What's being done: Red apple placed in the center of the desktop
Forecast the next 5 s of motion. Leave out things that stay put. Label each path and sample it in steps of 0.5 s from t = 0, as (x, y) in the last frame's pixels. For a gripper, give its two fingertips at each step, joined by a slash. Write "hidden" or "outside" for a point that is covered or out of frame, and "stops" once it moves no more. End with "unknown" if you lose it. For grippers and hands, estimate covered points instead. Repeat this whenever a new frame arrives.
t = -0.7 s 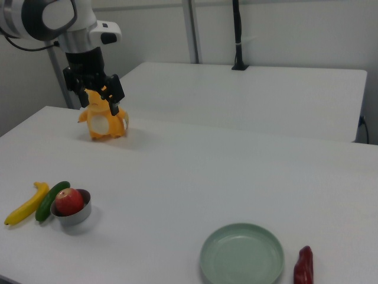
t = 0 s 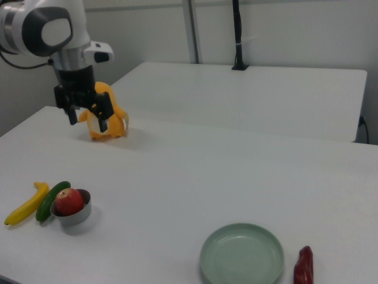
red apple: (69, 202) (69, 202) (69, 202) (69, 202) (69, 202) (69, 202) (70, 202) (73, 187) (77, 165) (102, 160) (130, 159)
gripper: (106, 131)/(79, 124) (83, 162)/(56, 158) (79, 182)/(52, 178) (79, 194)/(52, 191) (84, 198)/(57, 198) (84, 199)/(59, 199) (82, 201)/(62, 200) (78, 198)/(58, 198) (87, 167)/(65, 166) (99, 147)/(77, 144) (131, 142)/(110, 140)

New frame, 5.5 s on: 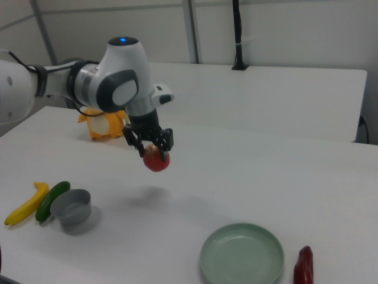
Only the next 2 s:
red apple: (157, 158) (159, 166) (162, 174) (164, 180) (164, 180)
gripper: (166, 158)/(146, 155) (175, 176)/(157, 173) (177, 179)/(156, 176) (180, 167)/(154, 164) (156, 133)/(129, 128)

